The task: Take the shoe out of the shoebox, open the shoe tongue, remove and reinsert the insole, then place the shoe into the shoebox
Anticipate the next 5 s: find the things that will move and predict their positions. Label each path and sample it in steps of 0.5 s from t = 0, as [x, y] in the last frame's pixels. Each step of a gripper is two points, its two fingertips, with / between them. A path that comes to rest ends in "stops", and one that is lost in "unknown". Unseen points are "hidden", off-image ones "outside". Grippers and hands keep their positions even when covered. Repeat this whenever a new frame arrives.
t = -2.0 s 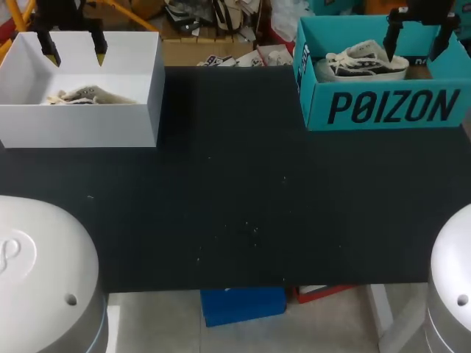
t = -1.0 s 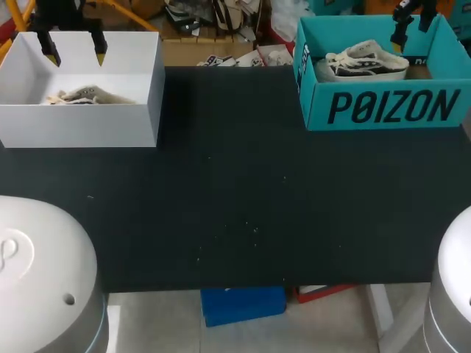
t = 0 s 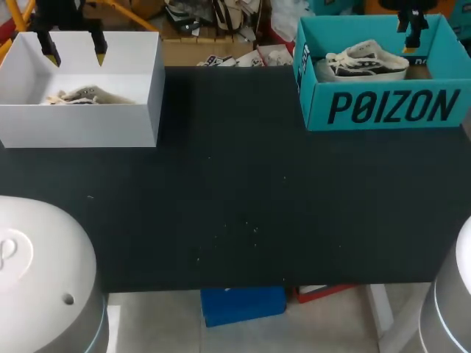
black and white canvas sneaker: [362, 67] [362, 67] [362, 67] [362, 67] [362, 67] [363, 66] [364, 65] [366, 63] [378, 46] [388, 24] [365, 13]
robot's right gripper: [405, 53]/[401, 34] [385, 55]/[382, 44] [378, 62]/[376, 53] [373, 69]/[371, 60] [371, 79]/[370, 70] [372, 80]/[371, 72] [369, 76]/[369, 75] [375, 67]/[375, 66] [387, 48]/[387, 48] [396, 22]/[396, 22] [371, 13]/[371, 12]

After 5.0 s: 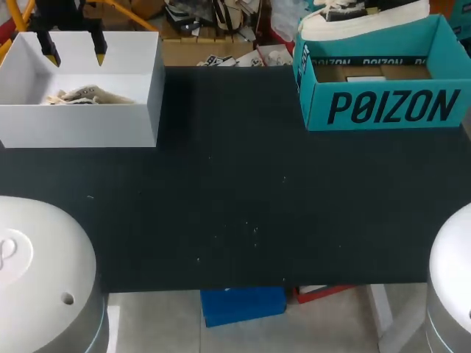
black and white canvas sneaker: [365, 13] [293, 36] [246, 89] [231, 135] [225, 168] [222, 185] [220, 184] [219, 189] stops
robot's right gripper: [371, 13]/[371, 12] [295, 37]/[295, 36] [251, 96]/[251, 95] [233, 147]/[233, 147] [231, 174]/[231, 173] [230, 189]/[230, 188] [229, 188]/[229, 188] [224, 196]/[224, 196] [223, 205]/[223, 205] [224, 206]/[229, 186] [232, 177]/[236, 146]

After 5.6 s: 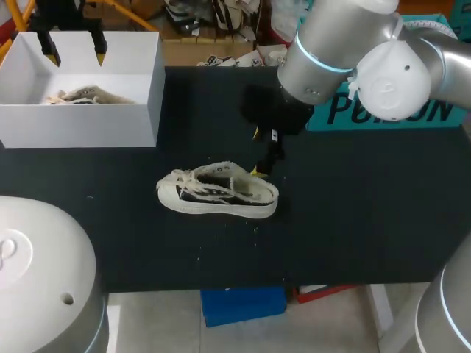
robot's right gripper: [254, 175]/[256, 144] [255, 175]/[257, 144] [255, 175]/[257, 144] [256, 178]/[260, 146] [262, 182]/[266, 150] [265, 192]/[270, 160] [263, 201]/[269, 172] [262, 206]/[269, 177] [260, 211]/[266, 183] [258, 211]/[264, 184] [255, 212]/[261, 185]

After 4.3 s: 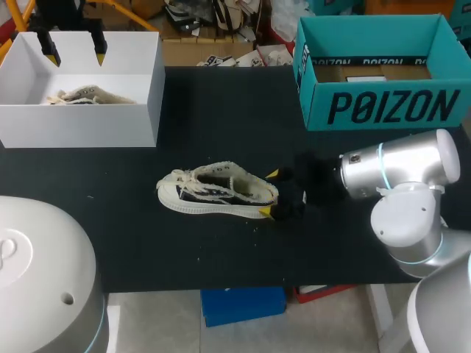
robot's left gripper: [60, 63]/[98, 63] [60, 63]/[98, 63] [60, 63]/[98, 63] [60, 63]/[98, 63] [79, 73]/[118, 73] [119, 101]/[160, 103] [122, 101]/[162, 103] [163, 123]/[202, 131] [188, 156]/[226, 168] [200, 169]/[236, 183] [198, 175]/[232, 190]

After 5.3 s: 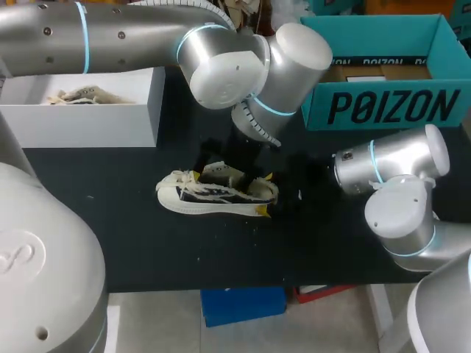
robot's left gripper: [197, 178]/[229, 193] [209, 186]/[216, 189] [214, 178]/[215, 178] [207, 162]/[207, 162] [189, 167]/[190, 167] [178, 171]/[178, 171] [172, 174]/[173, 174] [163, 170]/[179, 173] [168, 139]/[195, 154] [206, 138]/[209, 142] [212, 142]/[212, 142]

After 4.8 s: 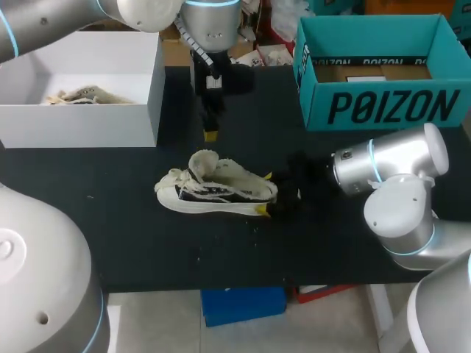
robot's left gripper: [212, 142]/[212, 142] [221, 143]/[221, 143] [219, 152]/[219, 152] [222, 157]/[222, 157] [224, 169]/[224, 169] [226, 170]/[226, 170] [227, 176]/[227, 176] [228, 188]/[228, 188] [229, 199]/[229, 199] [229, 207]/[229, 207] [228, 208]/[228, 208]

